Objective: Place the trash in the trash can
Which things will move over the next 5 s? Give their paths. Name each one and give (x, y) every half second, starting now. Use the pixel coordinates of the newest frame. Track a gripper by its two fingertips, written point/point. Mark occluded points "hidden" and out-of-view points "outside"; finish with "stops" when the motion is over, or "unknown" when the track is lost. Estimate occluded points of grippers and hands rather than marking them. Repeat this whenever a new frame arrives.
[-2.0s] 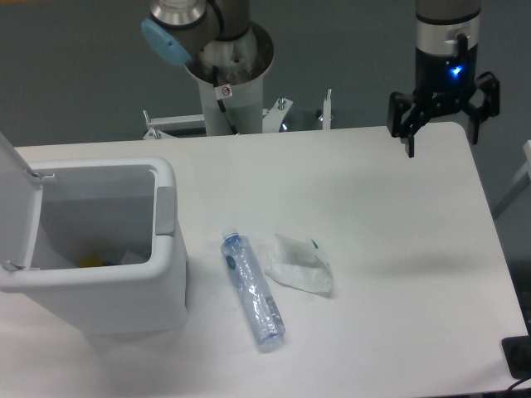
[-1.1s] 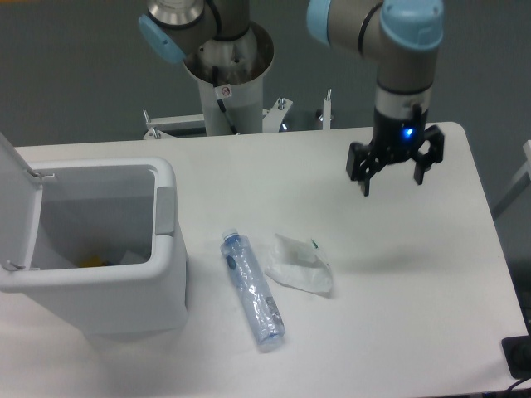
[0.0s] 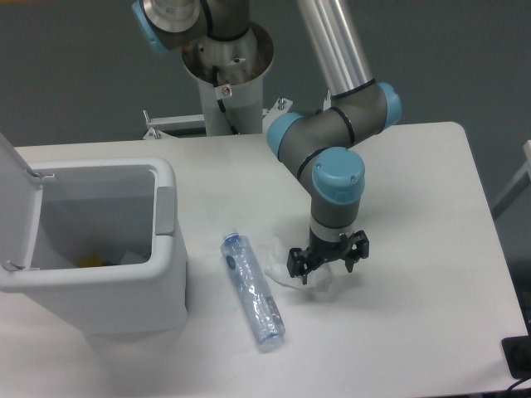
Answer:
crumpled white plastic wrapper: (300, 265) (297, 265) (306, 269) (317, 260) (254, 220) (151, 198) (88, 229) (119, 246) (124, 248) stops
gripper: (346, 270)/(304, 280) (333, 274)/(311, 279) (334, 277)/(334, 277) (362, 279)/(362, 279) (327, 250)/(327, 250) (147, 220)/(147, 220) (113, 230)/(51, 212) (138, 216)/(69, 202) (332, 275)/(274, 283) (339, 307)/(289, 322) (304, 316)/(256, 328)

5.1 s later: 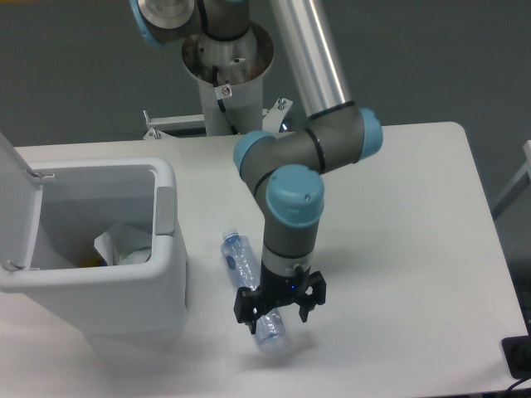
clear plastic bottle: (253, 289) (253, 289) (253, 289) (253, 289) (256, 288) (258, 285) (270, 283) (267, 281) (207, 260) (148, 238) (108, 229)
gripper: (302, 317)/(255, 328) (291, 321)/(246, 331) (289, 321)/(245, 331) (282, 320)/(250, 327) (282, 319)/(252, 325) (281, 317)/(253, 323) (291, 315)/(261, 321) (336, 336)/(300, 344) (358, 303)/(309, 307) (207, 264)/(149, 258) (72, 270)/(20, 253)

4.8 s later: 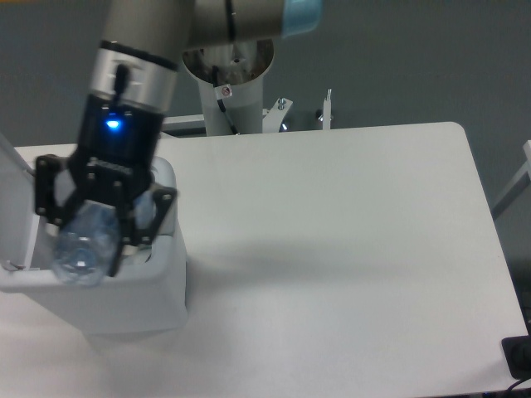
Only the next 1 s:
crumpled white plastic wrapper: (124, 248) (118, 247) (112, 247)
clear plastic bottle: (108, 224) (109, 239) (109, 254)
gripper: (108, 272)/(55, 258) (88, 272)/(15, 247) (193, 263)/(112, 248)

